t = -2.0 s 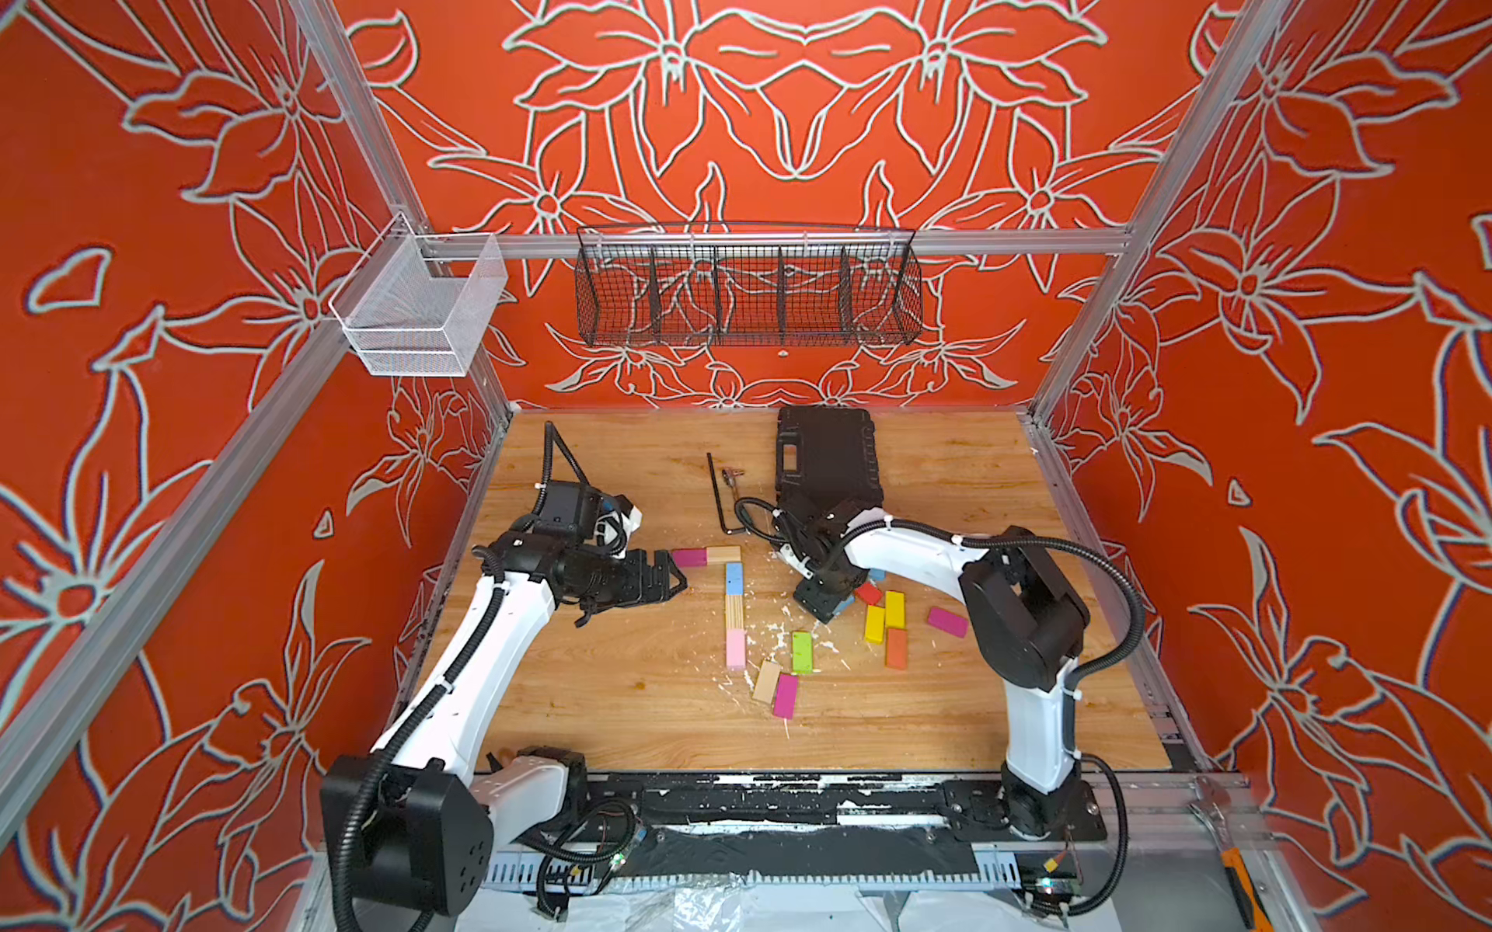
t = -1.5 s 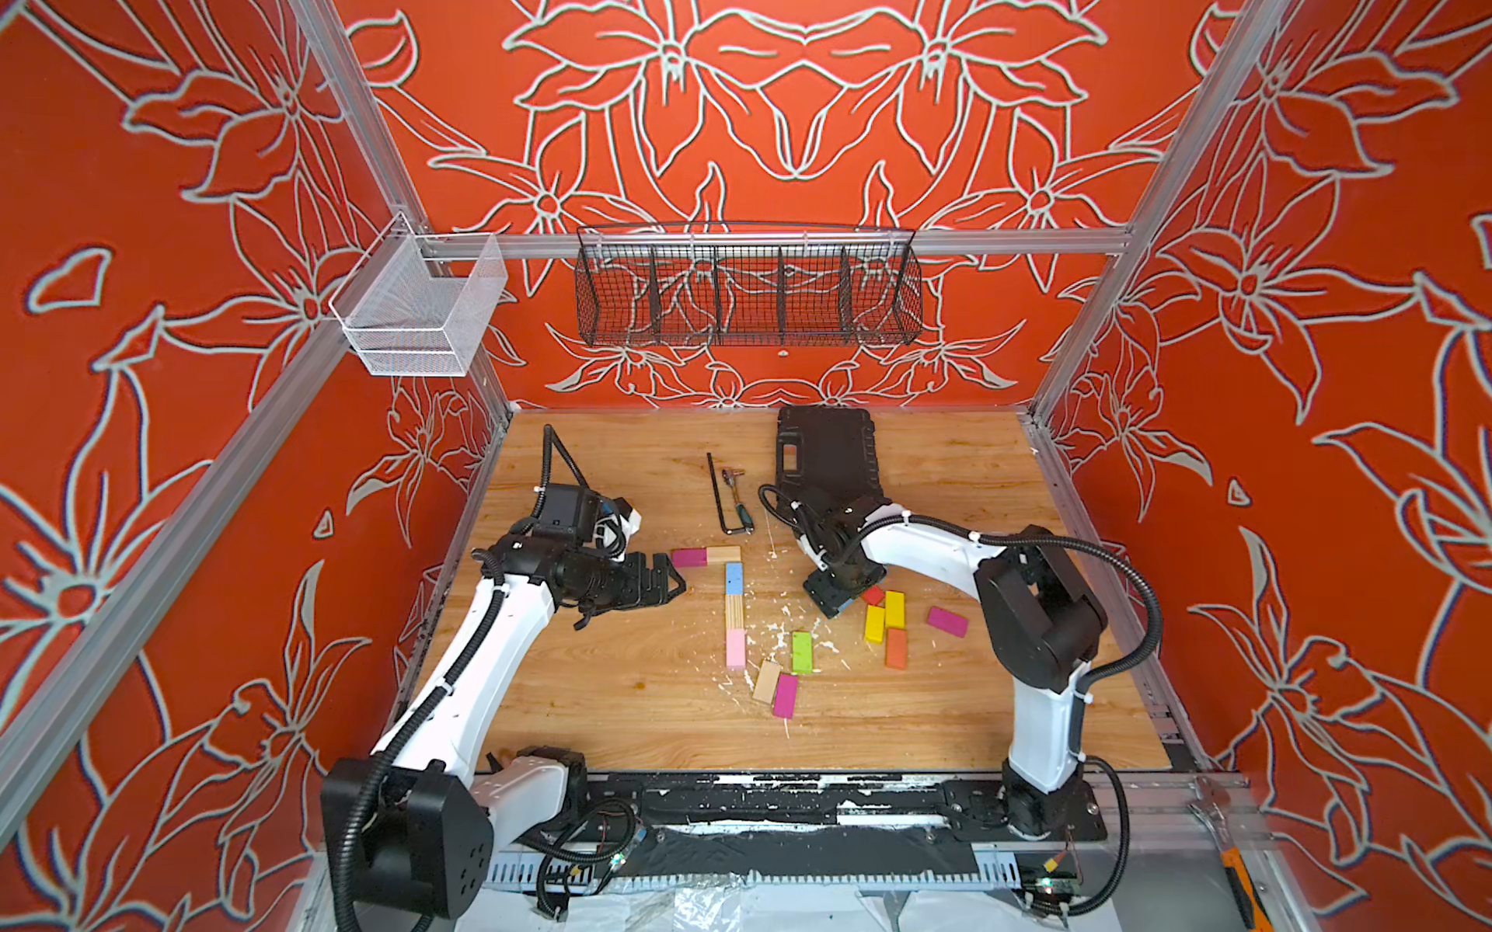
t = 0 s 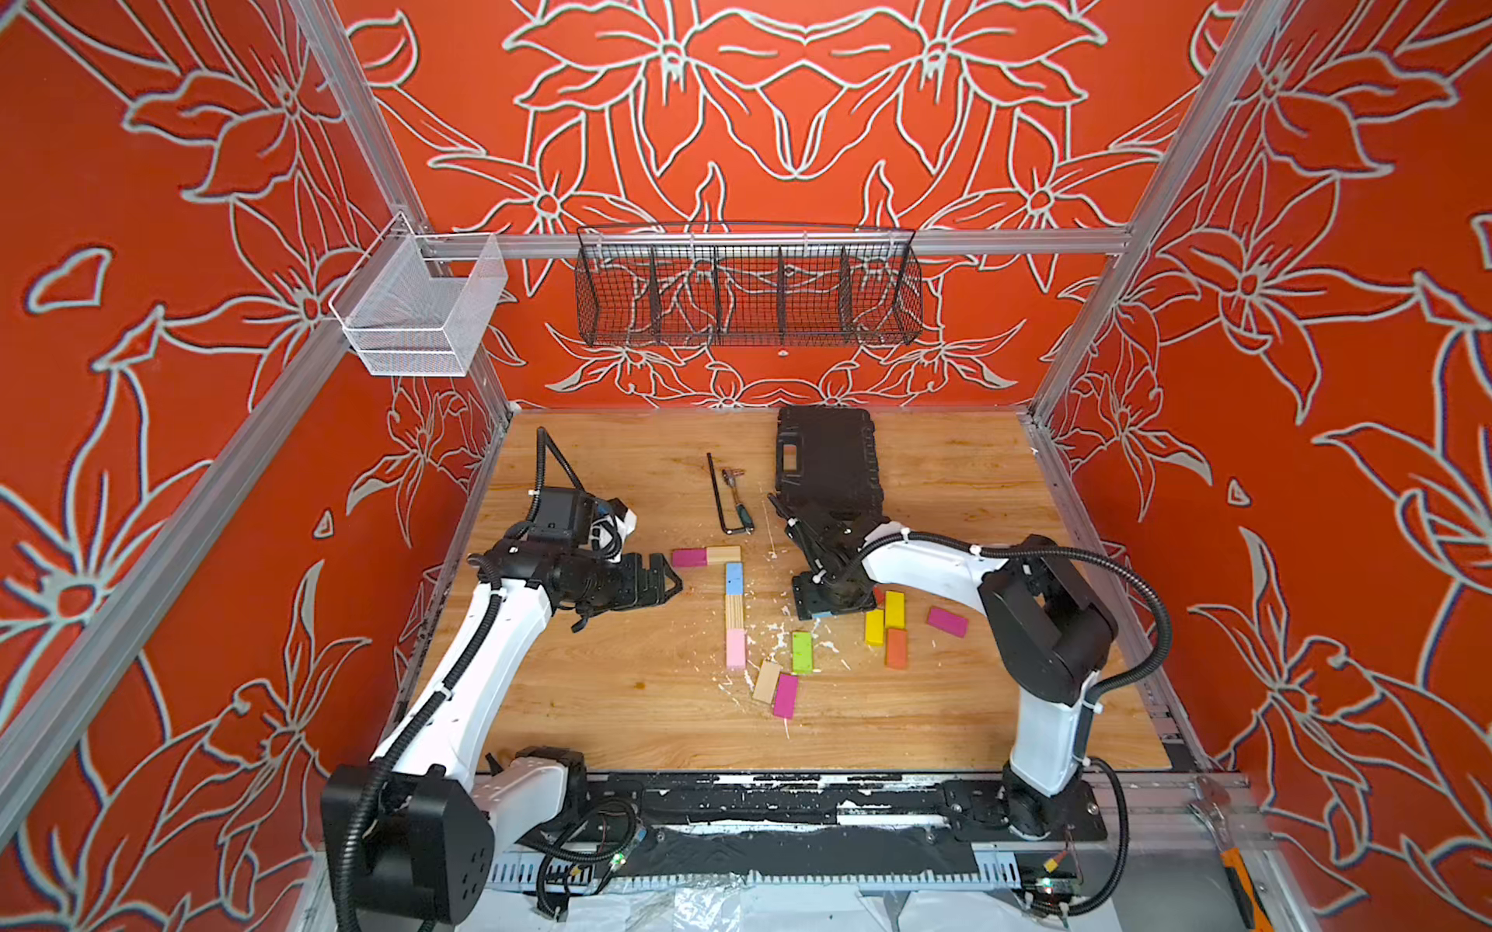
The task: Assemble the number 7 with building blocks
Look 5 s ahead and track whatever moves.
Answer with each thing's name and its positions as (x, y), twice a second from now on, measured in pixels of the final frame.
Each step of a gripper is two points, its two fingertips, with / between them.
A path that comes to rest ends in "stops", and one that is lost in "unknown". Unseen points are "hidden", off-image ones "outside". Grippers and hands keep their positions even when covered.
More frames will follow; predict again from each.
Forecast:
light blue block: (823, 610) hidden hidden hidden (776, 557) stops
green block: (802, 652) (802, 652) (802, 652) (802, 652) (802, 652) (802, 652) (802, 654) (803, 656) (806, 657) (816, 653) (828, 631)
right gripper: (802, 617)/(839, 613) (782, 589)/(815, 587) (762, 568)/(793, 566) (760, 559)/(793, 559) (760, 557)/(795, 558) (787, 553)/(795, 578) (789, 617)/(810, 626) (789, 653)/(819, 650) (792, 658)/(822, 653) (800, 653)/(832, 651) (815, 619)/(840, 635)

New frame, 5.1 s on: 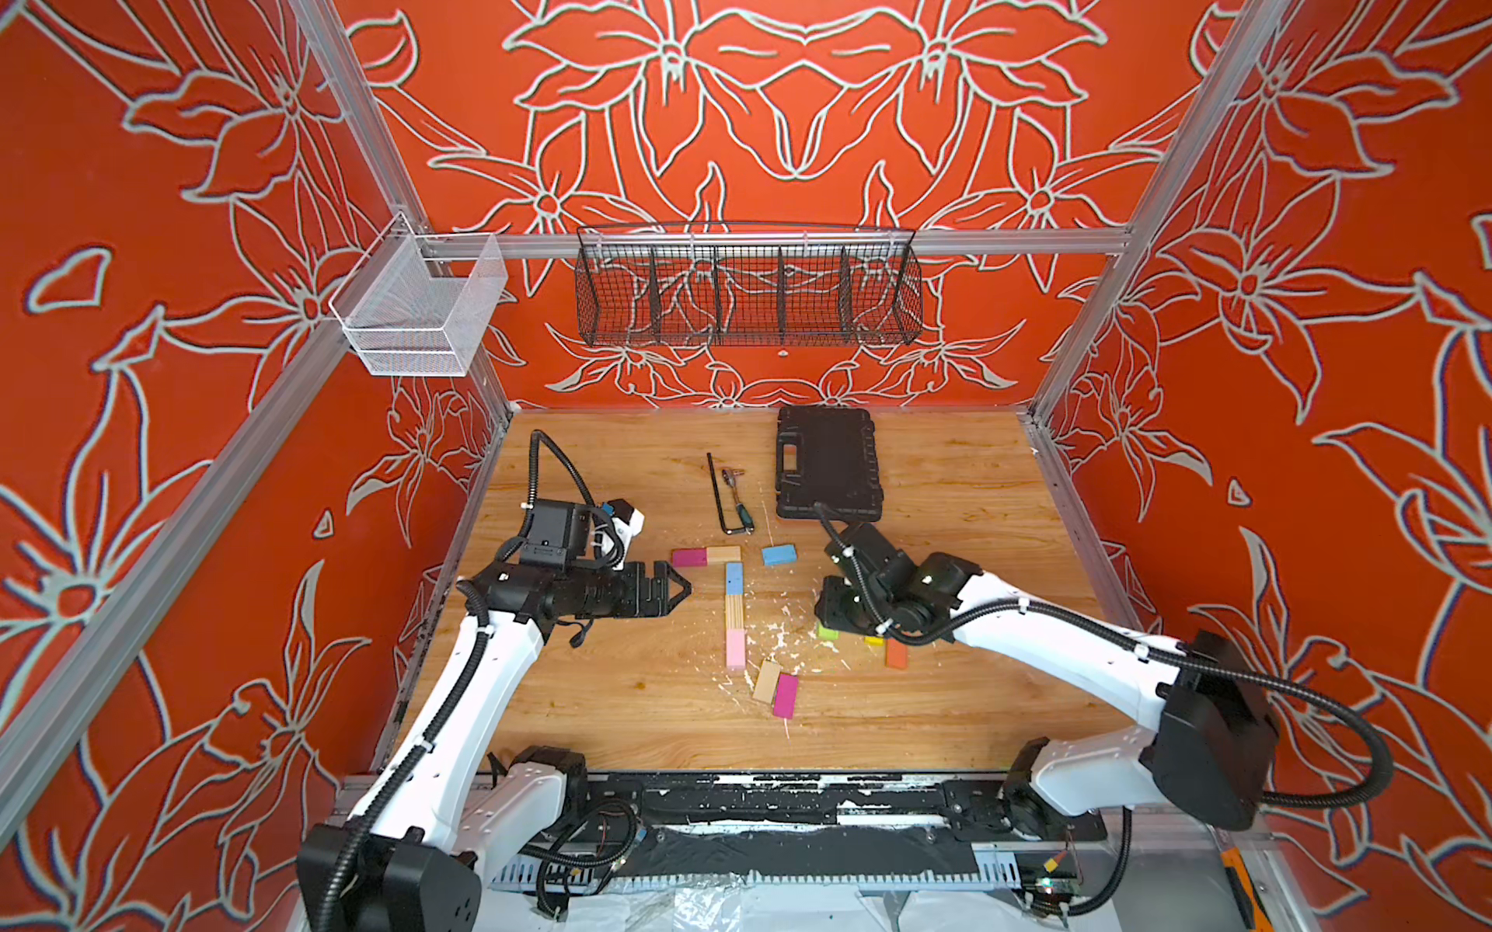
green block: (830, 627) (820, 562) (813, 565) (809, 565) (813, 554) (809, 548) (809, 548) hidden hidden hidden hidden
right gripper: (818, 613)/(842, 631) (818, 550)/(836, 576) (812, 550)/(829, 582) (809, 549)/(826, 584) (814, 540)/(830, 578) (814, 535)/(826, 578) (814, 523)/(831, 547) (789, 536)/(800, 559) stops

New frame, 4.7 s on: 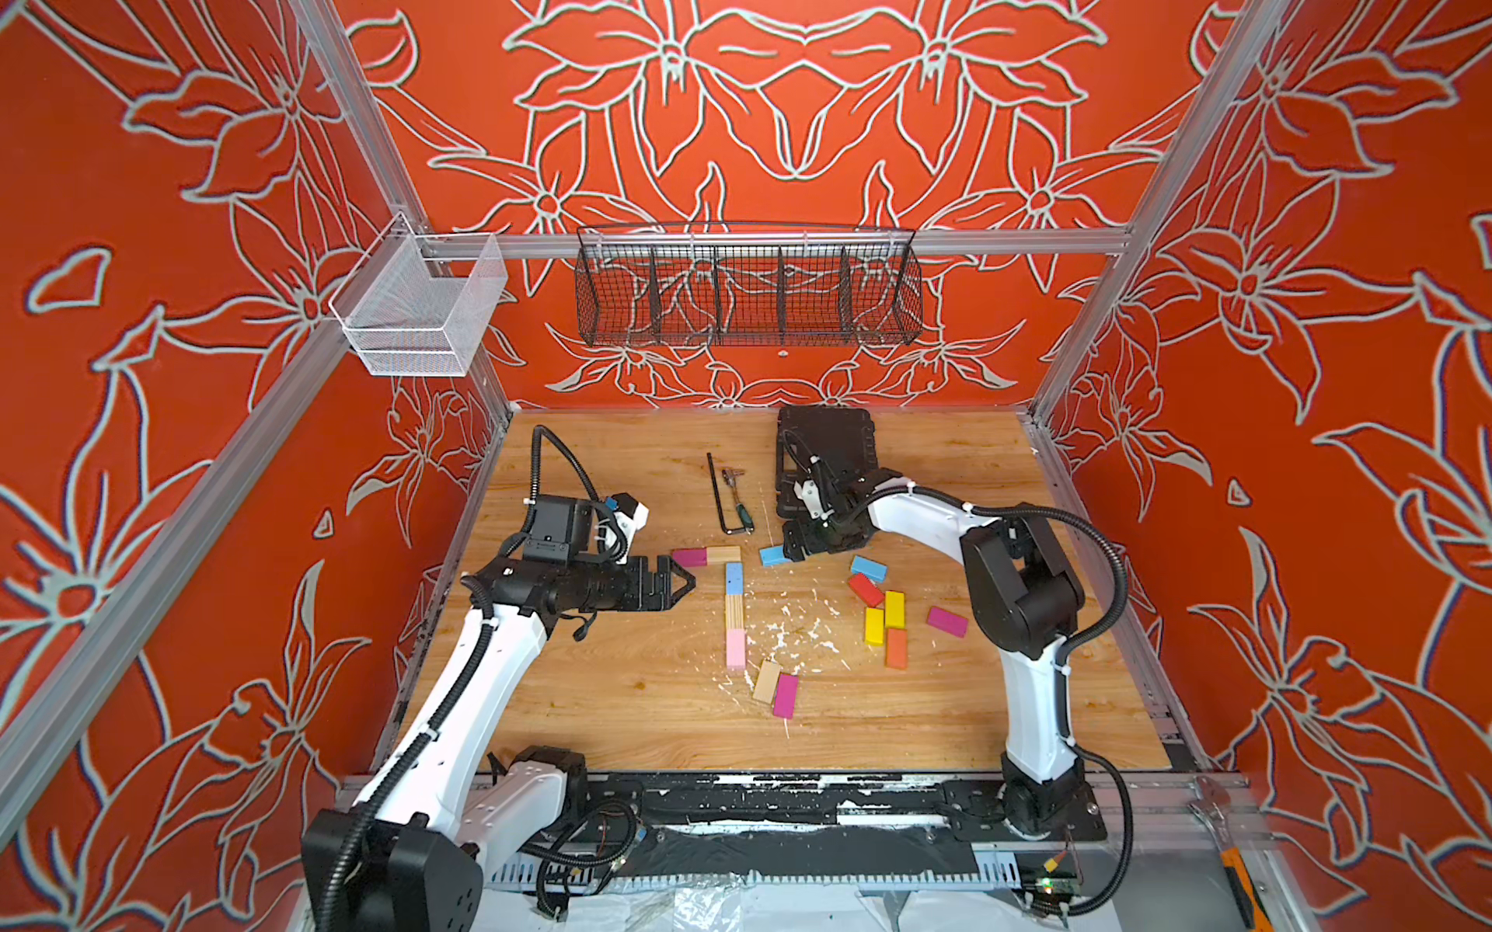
left gripper: (695, 578)/(695, 585) (695, 578)/(695, 585) (695, 578)/(695, 585) (734, 563)/(712, 576) (786, 542)/(734, 563) (802, 541)/(746, 559) stops
right gripper: (783, 536)/(790, 559) (781, 538)/(788, 559) (783, 541)/(790, 564) (789, 535)/(798, 554) (805, 535)/(819, 551) (835, 531)/(856, 548) (836, 533)/(857, 551) (840, 537)/(863, 553) (840, 541)/(864, 558) (829, 546)/(858, 563) (825, 536)/(856, 555)

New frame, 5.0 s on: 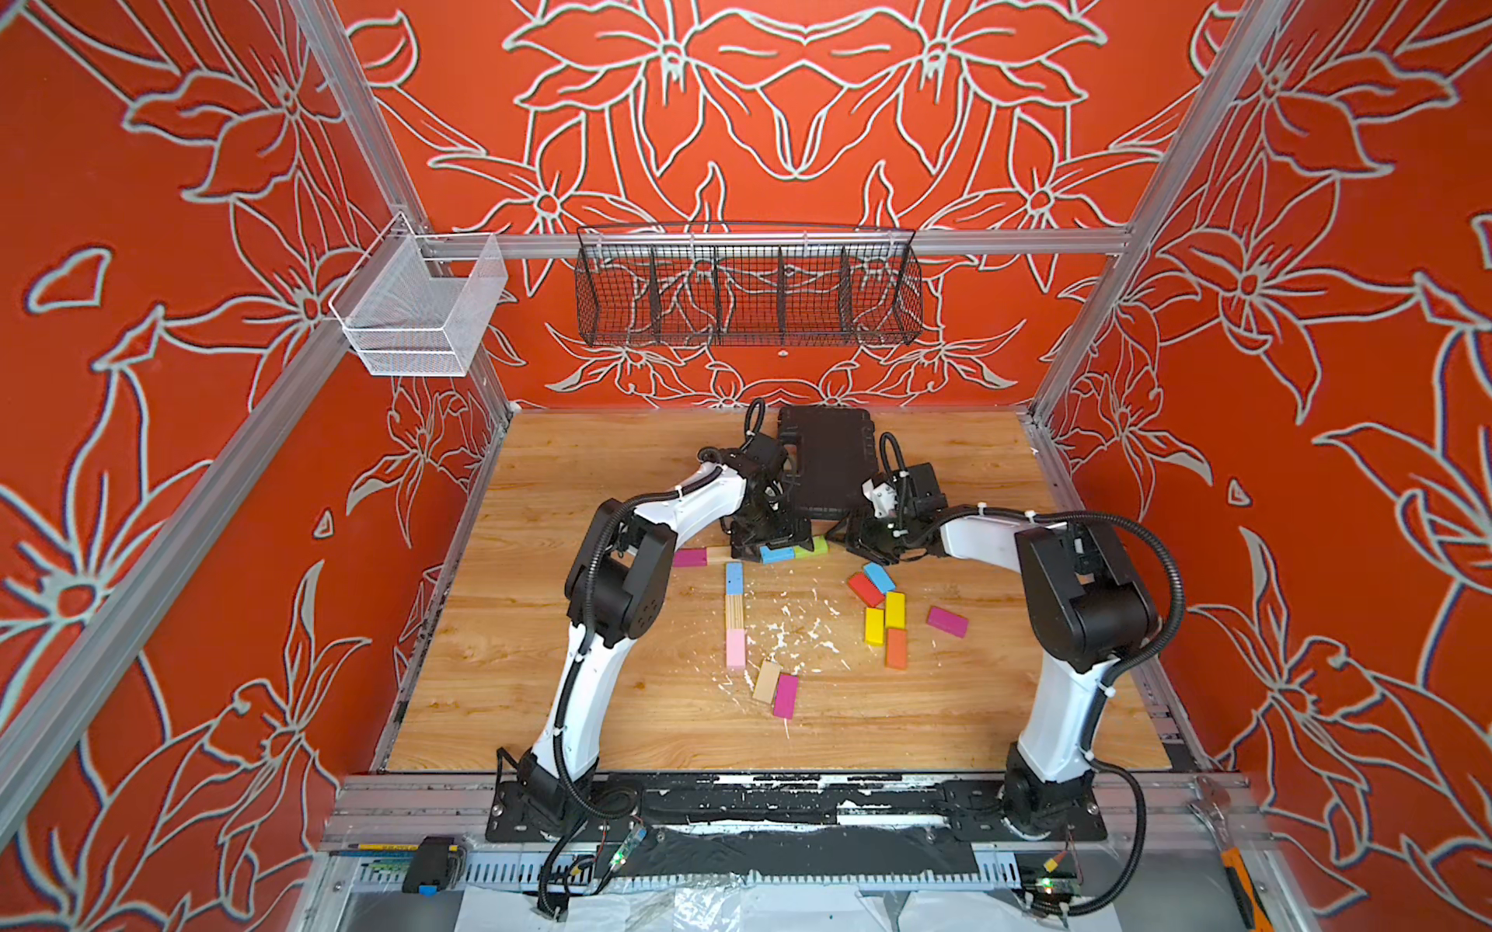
left gripper: (811, 543)/(755, 557) (809, 536)/(753, 550) (807, 534)/(753, 550) (808, 534)/(754, 550) (809, 535)/(754, 551) (811, 536)/(755, 552) (787, 519)/(759, 534) (757, 516)/(752, 530) (706, 569)/(703, 581) (685, 587)/(683, 599) (685, 585)/(683, 597)
right gripper: (825, 536)/(856, 555) (823, 531)/(853, 550) (825, 536)/(853, 557) (826, 541)/(854, 563) (823, 542)/(853, 564) (821, 543)/(851, 566) (815, 552)/(833, 574) (805, 576)/(813, 598) (774, 657)/(789, 685) (760, 687)/(776, 718) (769, 691)/(785, 718)

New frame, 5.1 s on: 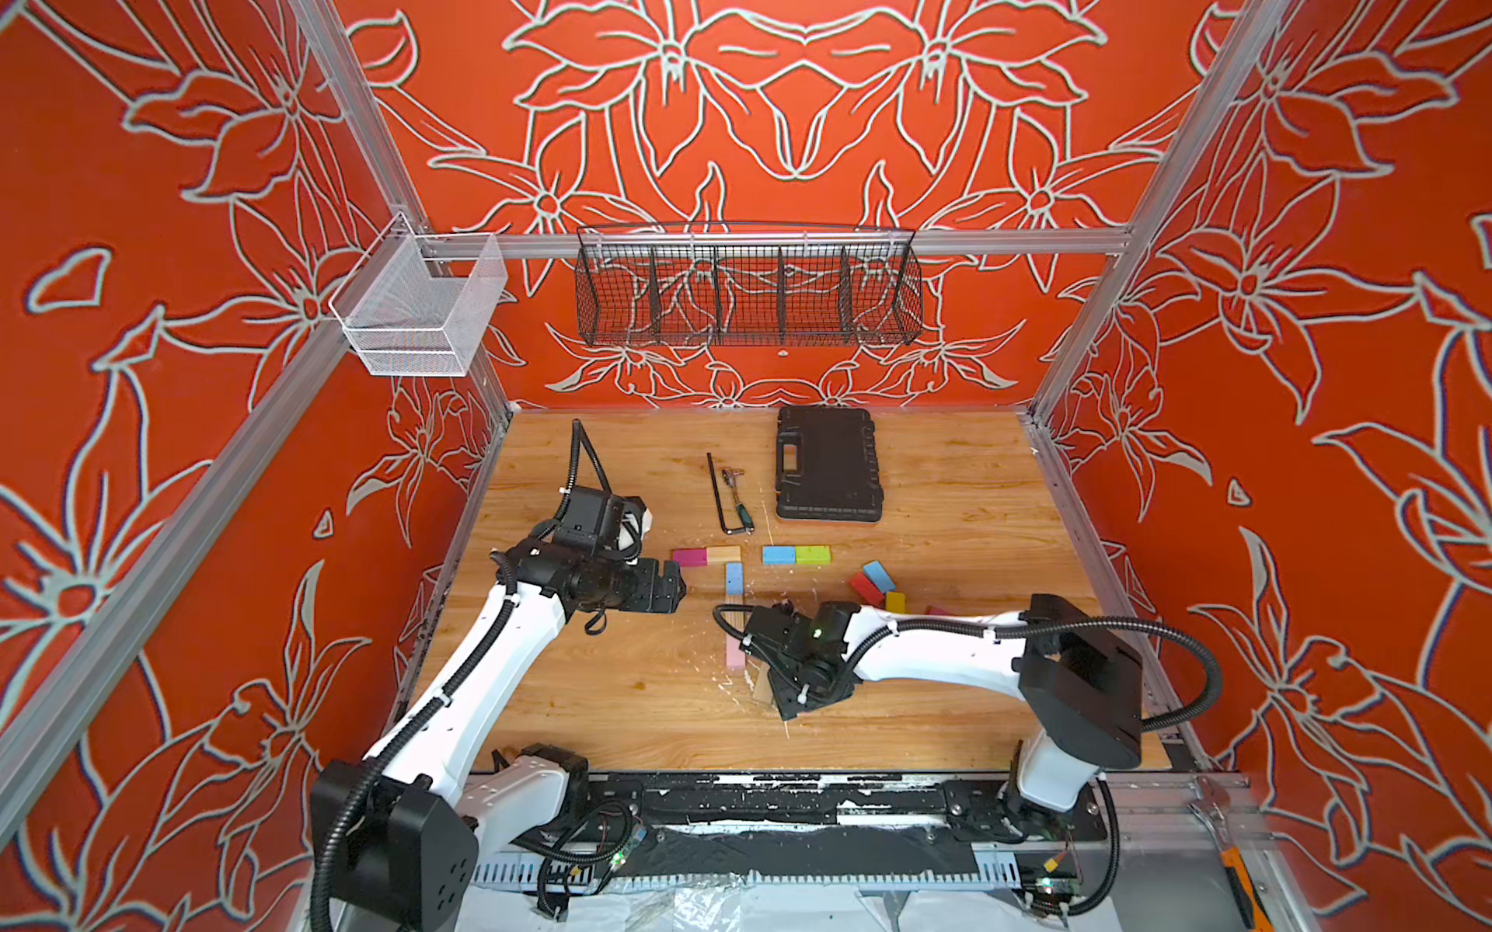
magenta block: hidden (797, 690) (828, 674) (844, 650) (830, 617) (825, 598) (824, 592) stops
right gripper: (772, 692)/(788, 718) (778, 690)/(807, 701) (809, 672)/(845, 678) (829, 643)/(863, 652) (816, 610)/(847, 617) (811, 591)/(841, 597) (810, 586)/(840, 591) (811, 584)/(842, 589) (811, 581)/(841, 589) (810, 579)/(837, 600) (799, 581)/(831, 616)

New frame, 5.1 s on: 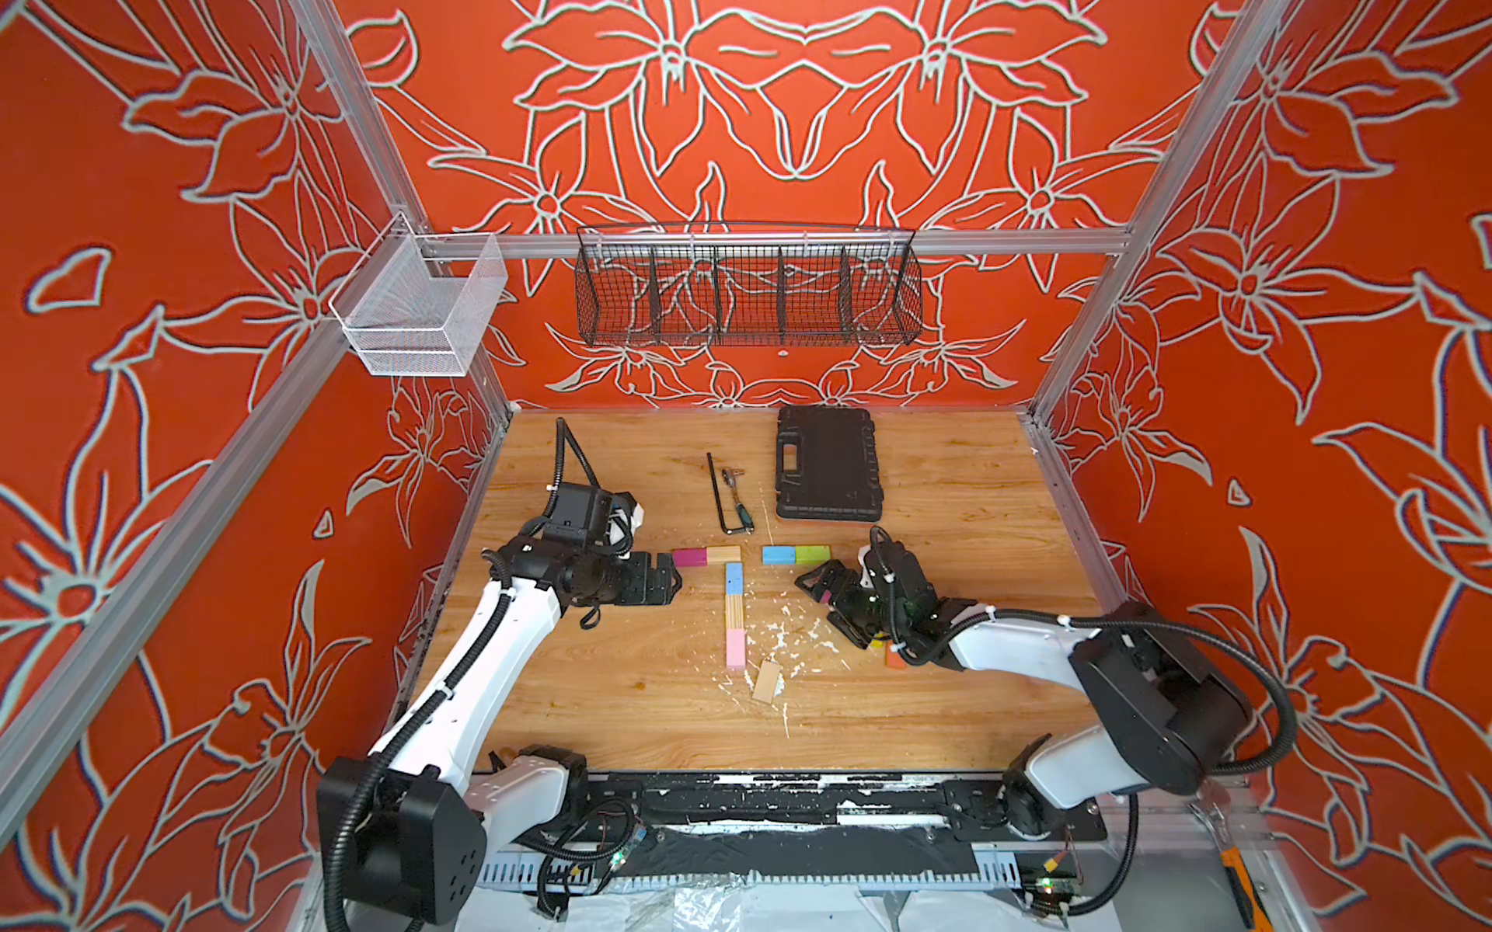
left gripper: (681, 576)/(681, 587) (681, 576)/(681, 586) (681, 576)/(681, 585) (681, 575)/(681, 585) (681, 574)/(681, 585) (681, 573)/(681, 585) (681, 573)/(681, 585) (683, 574)/(683, 586) (710, 603)/(707, 618) (765, 656)/(755, 678) (796, 675)/(785, 692)
right gripper: (797, 580)/(830, 617) (796, 574)/(825, 612) (795, 569)/(820, 606) (797, 567)/(821, 604) (801, 568)/(826, 605) (803, 567)/(828, 604) (806, 565)/(829, 602) (815, 567)/(839, 603) (838, 569)/(862, 601) (868, 580)/(887, 607) (874, 574)/(891, 600)

